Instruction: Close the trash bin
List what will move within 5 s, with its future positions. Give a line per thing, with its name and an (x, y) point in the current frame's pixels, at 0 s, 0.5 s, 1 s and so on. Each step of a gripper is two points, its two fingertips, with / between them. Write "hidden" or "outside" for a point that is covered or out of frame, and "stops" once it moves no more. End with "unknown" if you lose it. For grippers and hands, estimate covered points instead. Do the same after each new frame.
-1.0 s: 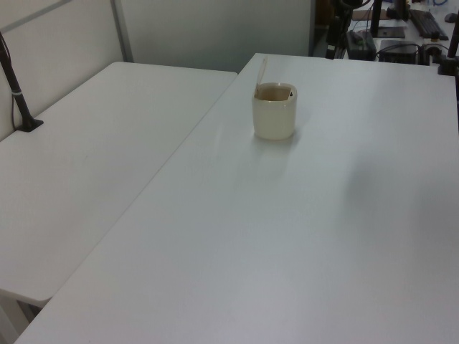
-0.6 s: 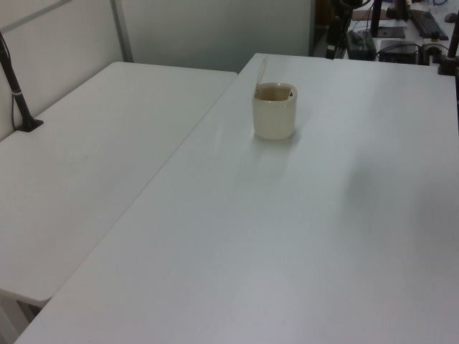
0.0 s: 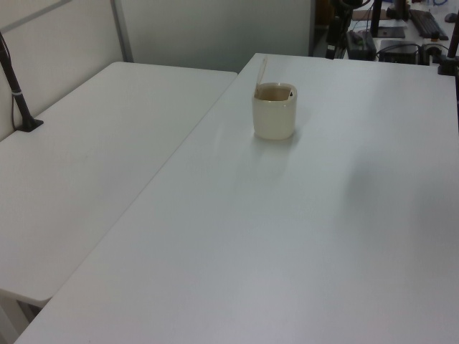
cream trash bin lid: (262, 75) (262, 75) (262, 75) (262, 75) (262, 75) (262, 75) (267, 78) (273, 87) (275, 92) stops
gripper: (338, 47)/(330, 58) (338, 42)/(329, 53) (302, 29)/(286, 37) (272, 33)/(259, 35) (256, 50)/(256, 50) (257, 58)/(257, 58) (265, 69)/(265, 69) (273, 82)/(273, 82) (277, 90)/(276, 90) stops

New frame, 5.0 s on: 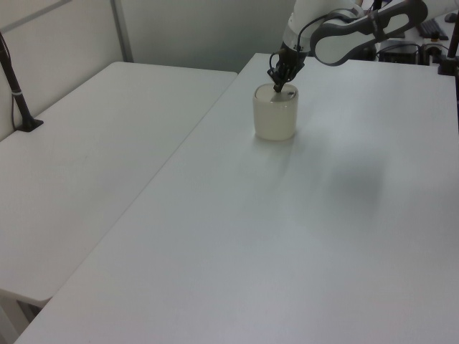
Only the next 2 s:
gripper: (277, 90)/(277, 90) (288, 68)/(288, 68) (322, 43)/(321, 43) (353, 37)/(342, 44) (353, 44)/(345, 57)

